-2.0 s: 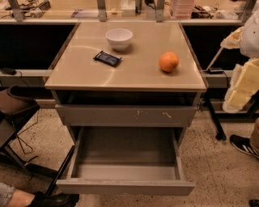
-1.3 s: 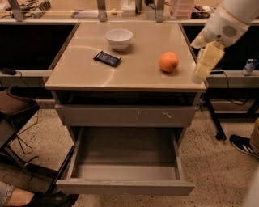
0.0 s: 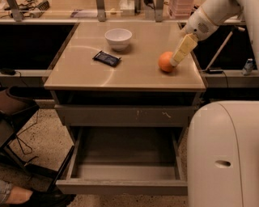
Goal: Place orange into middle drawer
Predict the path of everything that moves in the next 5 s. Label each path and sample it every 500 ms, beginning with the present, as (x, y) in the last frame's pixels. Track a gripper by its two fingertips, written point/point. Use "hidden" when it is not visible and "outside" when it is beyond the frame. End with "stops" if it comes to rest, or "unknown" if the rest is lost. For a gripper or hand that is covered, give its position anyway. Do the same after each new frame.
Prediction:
orange: (169, 62) (169, 62) (169, 62) (169, 62) (169, 62) (179, 56) (205, 47) (225, 41) (227, 42) (220, 67) (214, 93)
robot gripper: (173, 64)/(180, 34) (169, 71)/(174, 49) (167, 73)/(171, 56) (166, 73)/(169, 58) (165, 71)/(168, 59) (176, 66)/(178, 53) (200, 58)/(204, 43) (217, 53)/(224, 35) (217, 56)/(225, 36) (212, 80)/(219, 61) (206, 104)/(213, 87)

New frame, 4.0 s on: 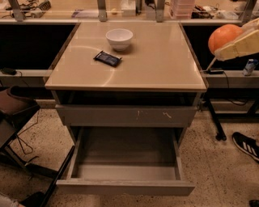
orange: (227, 42) (220, 67) (214, 93) (212, 110) (216, 111) (198, 134) (178, 144) (169, 148) (170, 153) (166, 154) (155, 161)
robot gripper: (217, 56)/(225, 36) (212, 80)/(219, 61) (206, 104)/(213, 87) (204, 120)/(211, 104) (209, 122)/(216, 104) (192, 145)/(198, 128) (173, 155)/(179, 137) (164, 159)/(170, 142) (166, 163)/(171, 148) (161, 163)/(167, 149) (151, 170)/(156, 154)

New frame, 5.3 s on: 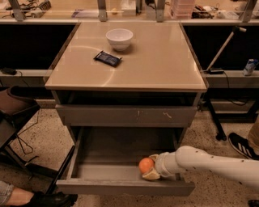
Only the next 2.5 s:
orange: (147, 166) (143, 168) (139, 169) (138, 172) stops
robot gripper: (143, 177)/(148, 158) (139, 178)/(144, 160) (135, 180)/(140, 162) (134, 182)/(140, 163) (135, 182)/(142, 160) (135, 182)/(144, 157)

